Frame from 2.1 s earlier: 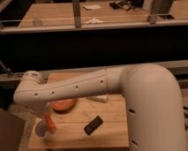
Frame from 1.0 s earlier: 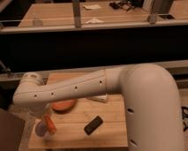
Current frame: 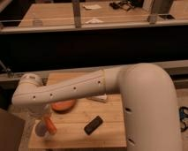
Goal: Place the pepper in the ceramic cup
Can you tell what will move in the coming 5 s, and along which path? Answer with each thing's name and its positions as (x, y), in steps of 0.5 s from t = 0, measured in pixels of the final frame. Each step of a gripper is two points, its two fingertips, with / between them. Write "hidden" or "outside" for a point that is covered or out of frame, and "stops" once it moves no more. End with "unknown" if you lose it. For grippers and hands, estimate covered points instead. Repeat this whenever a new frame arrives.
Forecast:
robot's right gripper: (48, 119)/(43, 121) (48, 119)/(43, 122) (47, 119)/(43, 122) (46, 120)/(43, 122) (45, 121)/(42, 123) (45, 121)/(42, 123) (46, 121)/(41, 125) (45, 122)/(42, 125) (44, 122)/(42, 124) (43, 122)/(41, 124) (43, 120)/(39, 124)

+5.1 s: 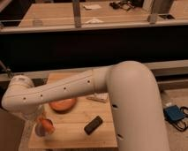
robot's right gripper: (42, 120)/(39, 123) (43, 120)/(38, 124) (45, 117)/(34, 126) (46, 115)/(32, 128) (47, 112)/(29, 130) (47, 112)/(26, 132) stops

